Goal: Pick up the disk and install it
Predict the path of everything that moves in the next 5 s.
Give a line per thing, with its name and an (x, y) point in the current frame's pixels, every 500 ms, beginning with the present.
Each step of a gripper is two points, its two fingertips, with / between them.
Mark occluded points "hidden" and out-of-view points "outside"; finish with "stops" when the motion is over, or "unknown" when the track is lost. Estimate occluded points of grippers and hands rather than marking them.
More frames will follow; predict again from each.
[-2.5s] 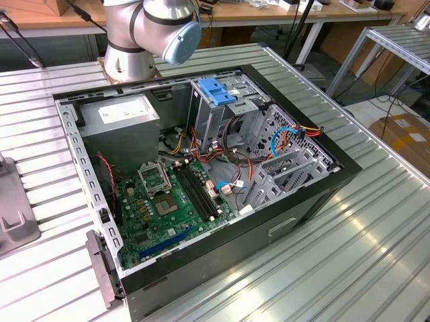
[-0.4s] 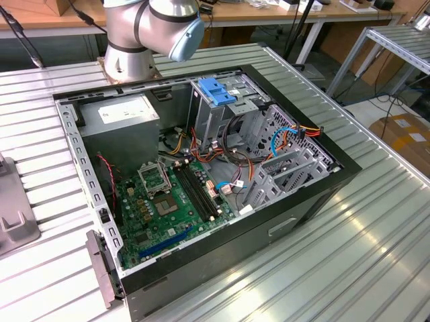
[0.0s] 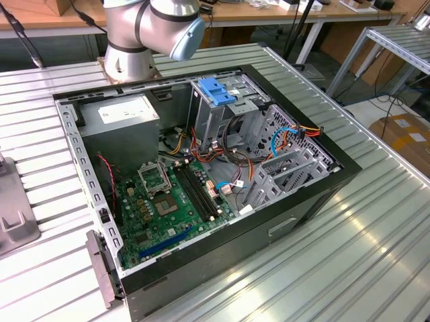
hard disk in blue caddy: hidden (4, 122) (6, 115) (9, 102) (17, 102) (24, 101) (32, 101) (50, 102) (67, 102) (84, 102) (101, 102)
gripper: outside outside outside outside outside outside outside (17, 76)/(25, 92) (44, 76)/(52, 91) (64, 76)/(74, 91) (81, 76)/(91, 92)

